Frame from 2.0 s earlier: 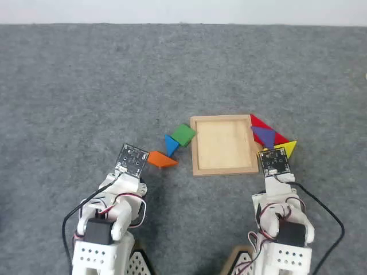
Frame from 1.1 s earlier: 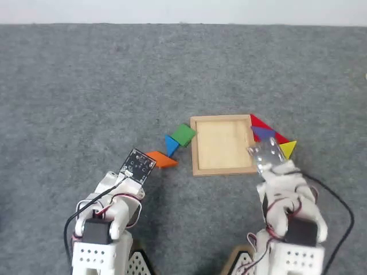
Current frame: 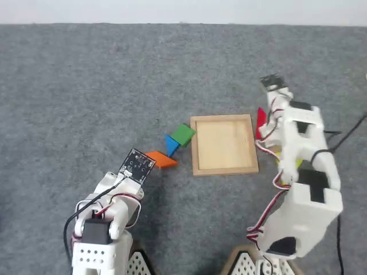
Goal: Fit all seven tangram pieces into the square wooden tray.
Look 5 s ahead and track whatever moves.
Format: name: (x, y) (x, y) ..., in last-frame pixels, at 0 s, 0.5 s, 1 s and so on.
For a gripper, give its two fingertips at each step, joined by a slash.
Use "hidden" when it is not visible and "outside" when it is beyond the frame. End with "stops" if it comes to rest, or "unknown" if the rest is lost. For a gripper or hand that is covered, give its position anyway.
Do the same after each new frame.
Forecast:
large red triangle: (268, 129) (268, 127) (268, 127) (266, 126) (265, 125) (264, 124) (259, 114) (264, 109) (264, 109) (264, 109) (268, 122)
right gripper: (279, 133)/(273, 135) (291, 126)/(285, 126) (268, 120)/(262, 122) (268, 121)/(262, 124) (268, 123)/(262, 125) (268, 124)/(261, 127) (273, 119)/(267, 121) (274, 111)/(267, 112) (265, 106)/(255, 108) (266, 109)/(252, 112) (271, 115)/(252, 119)

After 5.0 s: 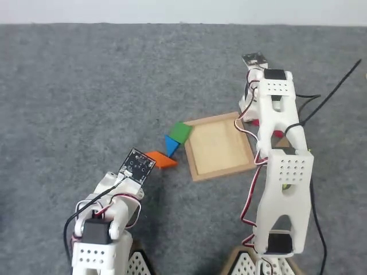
large red triangle: (268, 122) (268, 132) (269, 135) (268, 135) (266, 134) (266, 133) (265, 130) (265, 129) stops
medium purple triangle: hidden (293, 132) (299, 132) stops
right gripper: (271, 115)/(252, 119) (282, 120)/(254, 127) (281, 123)/(250, 131) (281, 125)/(250, 135) (281, 131)/(250, 140) (282, 130)/(248, 135) (281, 130)/(246, 126) (281, 123)/(247, 117) (280, 125)/(246, 121) (279, 126)/(247, 123) (280, 127)/(249, 123)

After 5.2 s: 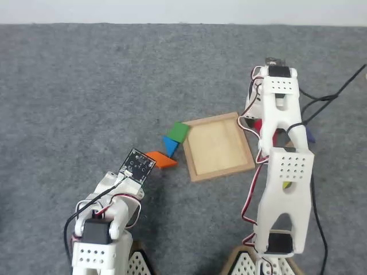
large red triangle: (268, 128) (243, 132) (218, 135) (211, 139) (205, 144) (207, 134) (212, 128) (212, 130) stops
right gripper: (280, 127)/(250, 124) (251, 127)/(223, 130) (222, 127)/(196, 136) (214, 130)/(188, 142) (207, 135)/(182, 149) (207, 125)/(196, 147) (210, 118)/(209, 145) (210, 119)/(213, 146) (210, 121)/(216, 147) (231, 108)/(224, 130) (296, 124)/(273, 133)

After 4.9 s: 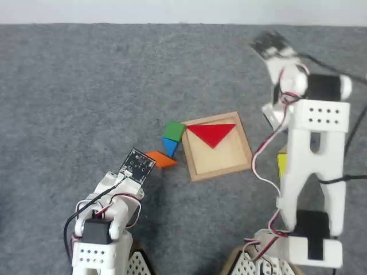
large yellow triangle: (291, 166) (291, 166) (291, 166) (291, 166) (291, 166) (291, 166) (291, 166) (291, 166) (291, 165) (287, 155) (238, 146)
right gripper: (295, 117)/(274, 129) (302, 151)/(272, 148) (303, 155)/(272, 151) (303, 159)/(271, 155) (303, 163)/(272, 155) (302, 165)/(274, 152) (301, 167)/(277, 153) (300, 168)/(278, 154) (300, 167)/(279, 154) (296, 155)/(274, 146) (245, 140)/(222, 147)

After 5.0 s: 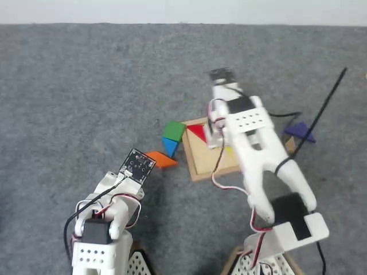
large yellow triangle: (238, 146) (233, 146) (228, 147) (225, 145) (235, 144) (236, 147) (235, 147) (234, 145) (234, 145) (234, 144) (232, 136)
right gripper: (245, 140)/(222, 147) (239, 140)/(218, 150) (234, 140)/(213, 154) (231, 139)/(209, 151) (242, 140)/(219, 147) (242, 143)/(218, 151) (240, 142)/(216, 151) (232, 134)/(214, 143) (239, 145)/(230, 149) (237, 154)/(231, 156) (241, 140)/(235, 142)

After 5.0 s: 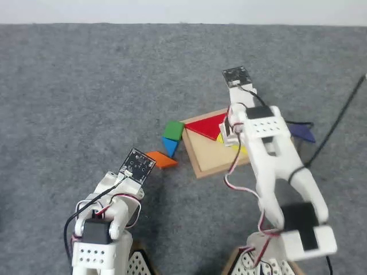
left gripper: (132, 186)/(127, 183) (132, 186)/(127, 183) (132, 186)/(127, 183) (123, 186)/(117, 183) (111, 186)/(105, 184) (101, 186)/(95, 185) stops
right gripper: (241, 140)/(235, 142) (268, 147)/(261, 147) (267, 152)/(261, 153) (248, 155)/(243, 157) (226, 157)/(220, 160) (201, 158)/(196, 162) (167, 158)/(162, 163) (159, 161)/(152, 170) (161, 160)/(149, 175) (162, 159)/(147, 178) (162, 157)/(151, 171)

